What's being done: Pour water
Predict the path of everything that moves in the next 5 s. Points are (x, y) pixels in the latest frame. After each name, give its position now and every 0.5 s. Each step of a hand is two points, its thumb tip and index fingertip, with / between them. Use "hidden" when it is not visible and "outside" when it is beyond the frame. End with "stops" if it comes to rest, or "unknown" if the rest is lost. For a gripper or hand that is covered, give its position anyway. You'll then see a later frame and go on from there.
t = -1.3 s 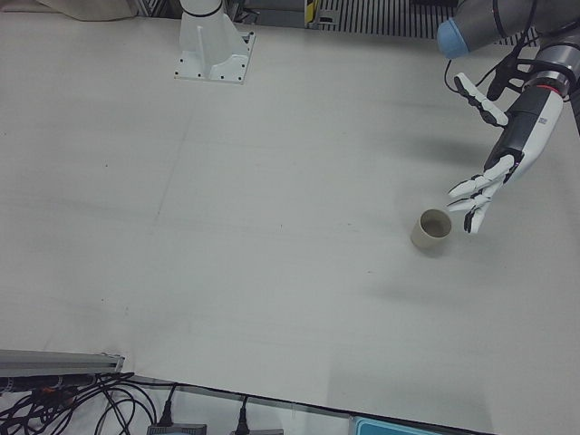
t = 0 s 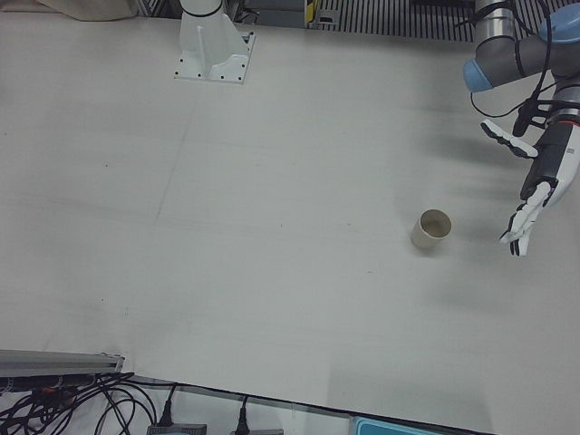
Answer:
right robot hand: (482, 122)/(501, 241) (470, 145)/(487, 243) (456, 167)/(468, 249) (432, 183)/(438, 265) (414, 190)/(416, 270) (412, 201)/(412, 246) (412, 209)/(415, 244) (412, 215)/(417, 242) (412, 217)/(414, 241) stops

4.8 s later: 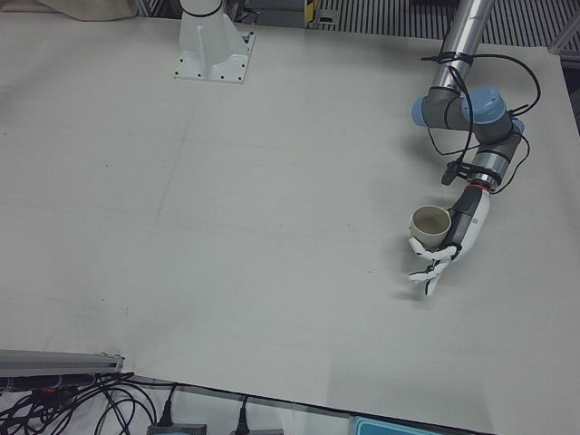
beige cup: (430, 227) (444, 223) (456, 219) (464, 214) (412, 207) (354, 199) (295, 191) (220, 167) (150, 146) (146, 155) (149, 160)
right robot hand: (411, 220)/(411, 239) (422, 220)/(426, 236) (432, 218)/(438, 231) (441, 213)/(446, 226) (397, 202)/(393, 218) (349, 190)/(335, 209) (299, 178)/(276, 199) (224, 154)/(202, 176) (155, 133)/(133, 156) (149, 139)/(126, 163) (152, 144)/(130, 169)
left robot hand: outside outside outside outside outside outside outside outside outside (43, 62)/(43, 78) (31, 64)/(30, 80)

